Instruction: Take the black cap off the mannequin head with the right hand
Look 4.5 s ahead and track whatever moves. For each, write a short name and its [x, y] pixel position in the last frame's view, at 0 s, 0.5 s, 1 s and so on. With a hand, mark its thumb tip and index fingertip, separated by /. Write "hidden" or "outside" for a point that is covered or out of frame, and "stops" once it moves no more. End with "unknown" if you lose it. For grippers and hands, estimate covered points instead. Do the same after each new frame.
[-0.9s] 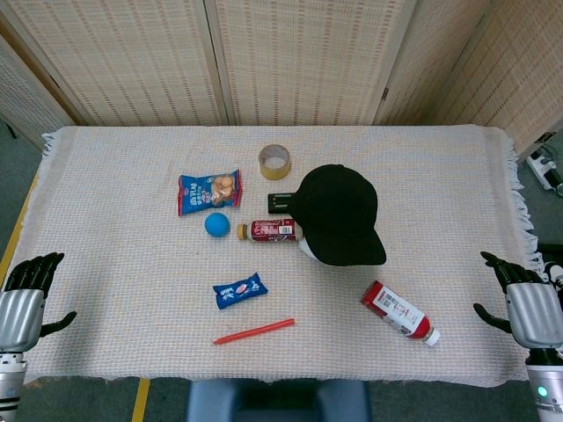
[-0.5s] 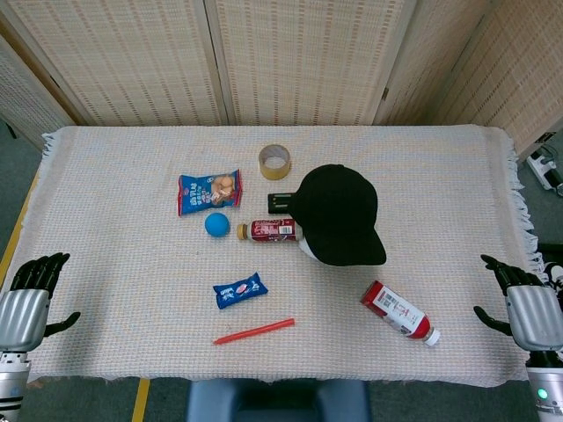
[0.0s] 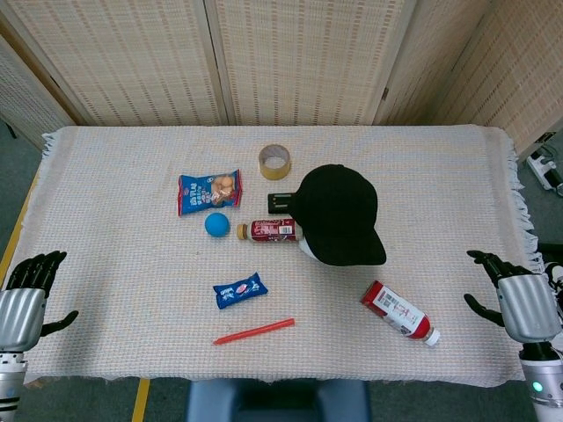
black cap: [338, 215] [338, 215] [338, 215] [337, 208] [340, 185] [363, 150] [401, 170] [410, 219] [401, 231] [399, 235]
left hand: [77, 312]/[65, 253] [77, 312]/[66, 253] [77, 314]/[66, 254] [79, 315]/[70, 256] [84, 315]/[77, 255] [88, 314]/[82, 254] [92, 314]/[88, 255] [95, 316]/[91, 257] [92, 318]/[88, 258] [91, 316]/[84, 256]
right hand: [465, 295]/[468, 252] [410, 279]/[408, 240] [378, 268]/[379, 231] [368, 254]/[375, 226] [371, 225]/[380, 206] [392, 191]/[403, 172] [426, 206]/[435, 188] [441, 258]/[435, 236] [412, 276]/[413, 224] [451, 288]/[461, 225]

